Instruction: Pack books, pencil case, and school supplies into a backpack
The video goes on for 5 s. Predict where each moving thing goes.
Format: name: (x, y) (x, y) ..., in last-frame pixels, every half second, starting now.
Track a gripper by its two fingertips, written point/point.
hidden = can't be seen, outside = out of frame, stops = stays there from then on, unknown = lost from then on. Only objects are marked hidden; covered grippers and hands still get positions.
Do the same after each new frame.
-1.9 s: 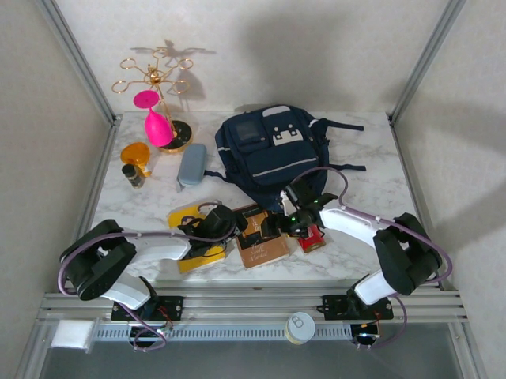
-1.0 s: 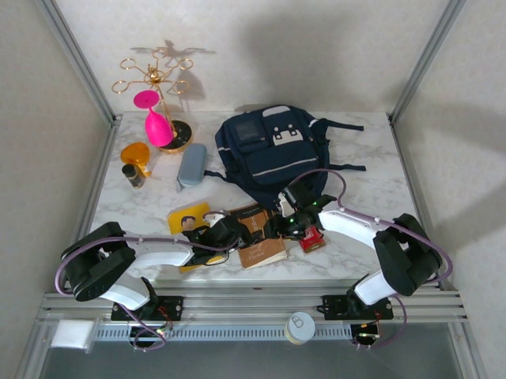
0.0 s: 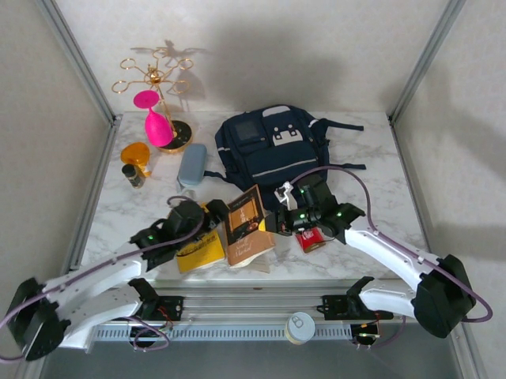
brown book: (248, 227) (244, 183) (247, 180) (263, 172) (269, 170) (298, 167) (332, 164) (353, 163) (353, 166) (344, 174) (322, 168)
left gripper: (228, 208)/(224, 218) (229, 192)/(226, 197) (237, 187)/(234, 192) (253, 179)/(250, 184) (259, 176)/(256, 181) (269, 180)/(264, 184) (279, 185)/(274, 189) (286, 186)/(281, 190) (288, 181)/(285, 185) (285, 145)/(282, 149) (280, 128)/(277, 132)
right gripper: (259, 227)/(263, 231) (257, 187)/(262, 192) (263, 183)/(267, 188) (272, 179)/(276, 184) (279, 180)/(283, 184) (304, 177)/(308, 182) (335, 173)/(338, 178) (353, 171)/(355, 176) (352, 173)/(354, 178) (345, 181)/(348, 186) (326, 177)/(329, 181)

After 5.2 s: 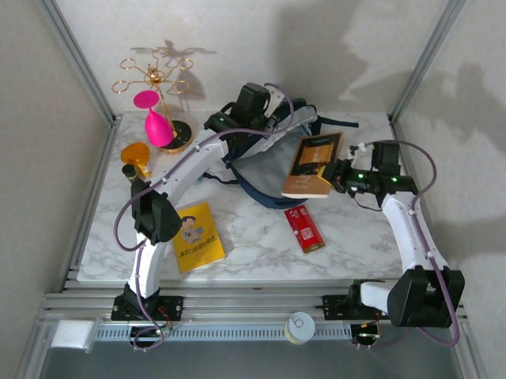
navy backpack: (272, 152) (271, 153) (268, 155) (266, 155) (264, 155) (264, 156) (263, 156) (263, 156) (263, 156) (263, 156) (255, 142)
brown book: (312, 165) (272, 154) (263, 150) (262, 147) hidden hidden hidden hidden hidden hidden hidden
left gripper: (277, 122)/(274, 126) (270, 121)/(267, 125) (268, 123)/(265, 126) (268, 124)/(264, 128) (271, 144)/(267, 148) (295, 189)/(288, 196) (310, 210)/(302, 217) (311, 209)/(303, 215) (309, 199)/(303, 204) (304, 193)/(300, 197) (282, 155)/(279, 159)
right gripper: (318, 174)/(321, 178) (279, 159)/(288, 167) (272, 170)/(279, 176) (275, 169)/(278, 173) (301, 163)/(305, 169) (331, 170)/(338, 180) (343, 176)/(351, 190) (348, 179)/(356, 195) (348, 181)/(356, 197) (344, 184)/(353, 202) (317, 176)/(325, 189)

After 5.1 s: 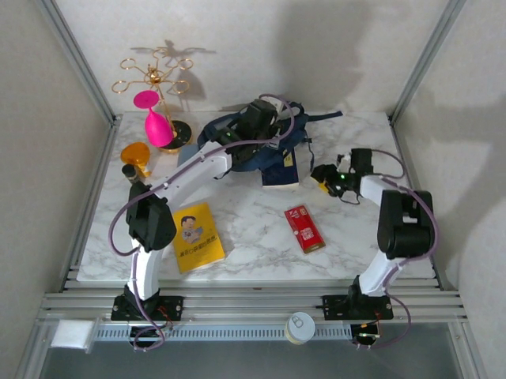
navy backpack: (253, 139) (253, 139) (253, 140) (253, 140) (254, 141) (254, 144) (254, 150) stops
dark blue book: (279, 163) (278, 162) (277, 161) (275, 169) (274, 188) (270, 199) (271, 199) (271, 199) (271, 199) (271, 199) (302, 191)
left gripper: (277, 146)/(274, 150) (277, 146)/(274, 150) (277, 146)/(274, 150) (277, 147)/(274, 150) (277, 148)/(274, 152) (278, 157)/(275, 161) (281, 171)/(278, 175) (284, 182)/(281, 186) stops
right gripper: (311, 174)/(319, 186) (303, 172)/(309, 182) (296, 170)/(300, 178) (289, 177)/(294, 184) (285, 197)/(291, 203) (279, 215)/(283, 221) (300, 184)/(312, 193) (293, 193)/(304, 202) (295, 194)/(303, 201) (297, 195)/(302, 199) (322, 181)/(325, 185)

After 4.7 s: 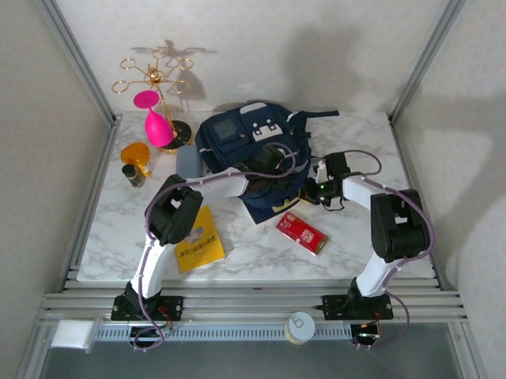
dark blue book: (271, 199) (323, 186) (325, 152) (293, 145) (265, 151) (259, 156) (255, 158) (251, 159) (247, 148) (250, 140) (274, 141)
red box: (302, 233) (319, 234) stops
left gripper: (284, 182)/(281, 186) (283, 178)/(279, 182) (271, 154)/(270, 164) (253, 150)/(244, 142) (250, 153)/(243, 138) (251, 151)/(243, 130) (251, 153)/(245, 139) (250, 156)/(247, 148) (247, 144)/(246, 142) (248, 137)/(247, 140) (274, 138)/(271, 141)
right gripper: (298, 195)/(302, 199) (338, 172)/(341, 176) (339, 138)/(342, 143) (303, 129)/(307, 133) (277, 133)/(281, 138) (268, 137)/(272, 140) (270, 137)/(273, 136) (272, 136)/(275, 132) (273, 133)/(277, 137) (296, 147)/(311, 156) (279, 153)/(289, 157)

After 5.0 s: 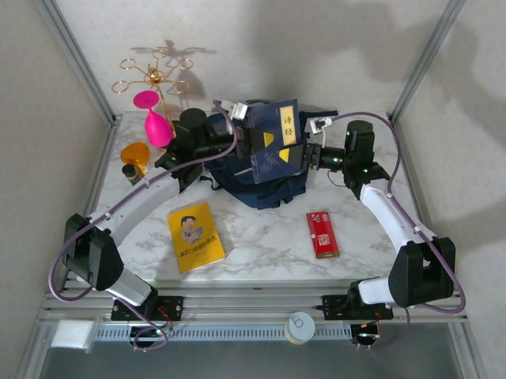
dark blue book: (274, 141) (278, 141) (288, 140) (323, 151) (338, 163) (342, 168) (324, 172) (285, 172) (252, 167) (248, 167) (246, 166)
left gripper: (274, 138)/(271, 141) (276, 138)/(274, 141) (272, 134)/(264, 128) (269, 164)/(262, 170) (281, 180)/(274, 188) (283, 180)/(278, 185) (277, 162)/(273, 166) (270, 145)/(267, 149) (265, 143)/(262, 146) stops
right gripper: (279, 153)/(289, 157) (284, 160)/(289, 164) (294, 160)/(297, 164) (324, 166)/(327, 171) (336, 177)/(339, 181) (339, 181)/(342, 186) (324, 184)/(328, 189) (289, 181)/(293, 186) (262, 172)/(272, 180) (265, 193)/(269, 198) (262, 179)/(265, 184)

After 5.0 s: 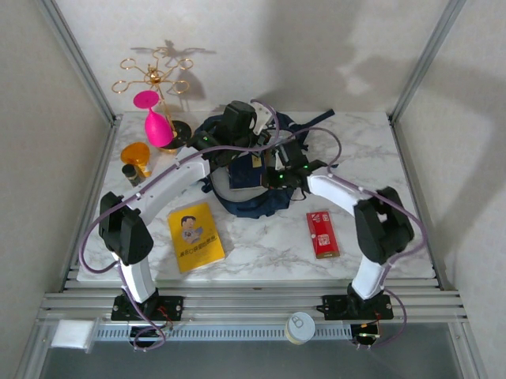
dark blue book: (246, 166) (246, 166) (246, 162) (246, 154) (246, 150) hidden hidden hidden hidden hidden hidden
left gripper: (263, 141)/(260, 144) (263, 141)/(260, 144) (263, 140)/(259, 144) (262, 139)/(258, 143) (261, 144)/(257, 148) (262, 169)/(258, 177) (227, 200)/(224, 208) (196, 220)/(193, 227) (190, 229)/(187, 236) (188, 233)/(185, 239) (187, 233)/(184, 239)
right gripper: (262, 179)/(265, 184) (252, 188)/(254, 192) (245, 185)/(247, 190) (238, 177)/(241, 182) (245, 177)/(248, 183) (270, 187)/(274, 192) (249, 206)/(252, 212) (218, 223)/(223, 231) (205, 231)/(217, 238) (199, 231)/(214, 239) (201, 229)/(214, 238)

